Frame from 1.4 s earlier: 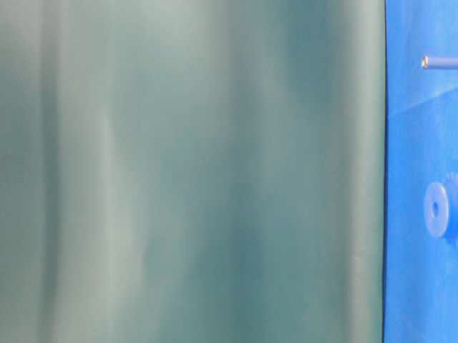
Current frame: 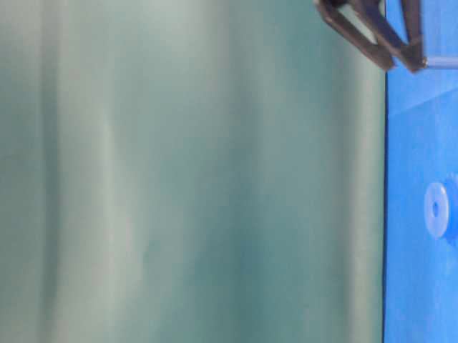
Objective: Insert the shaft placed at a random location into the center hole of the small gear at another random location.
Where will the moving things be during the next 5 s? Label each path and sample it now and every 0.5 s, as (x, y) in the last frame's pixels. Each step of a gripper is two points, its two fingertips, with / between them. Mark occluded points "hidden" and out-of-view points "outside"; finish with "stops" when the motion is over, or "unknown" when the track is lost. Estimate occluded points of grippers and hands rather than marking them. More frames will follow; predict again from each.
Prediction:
light blue shaft: (449, 63) (449, 63) (449, 63) (405, 66) (375, 92) (371, 165) (372, 208) (395, 213) (406, 213) (400, 213) (394, 212)
black robot gripper: (417, 71)/(390, 69) (424, 73)/(406, 71) (430, 75)/(422, 73) (388, 78)/(384, 76) (357, 105)/(353, 103) (354, 177)/(351, 174) (355, 221)/(352, 218) (378, 228)/(375, 224) (389, 228)/(385, 225) (382, 227)/(379, 224) (377, 226)/(373, 223)

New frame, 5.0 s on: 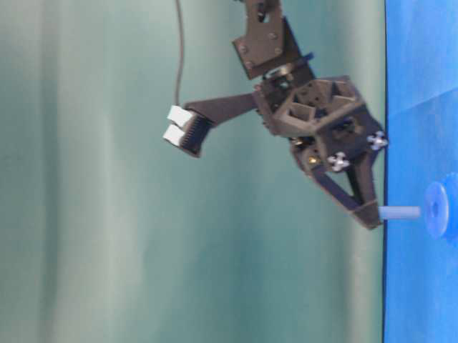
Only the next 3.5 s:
light blue shaft: (394, 212) (416, 208) (439, 207) (449, 207) stops
black robot gripper: (376, 227)/(373, 223) (400, 222)/(396, 218) (424, 219)/(421, 215) (432, 221)/(429, 217) (432, 221)/(429, 217) (435, 230)/(417, 217) (393, 231)/(370, 218) (389, 191)/(362, 179)

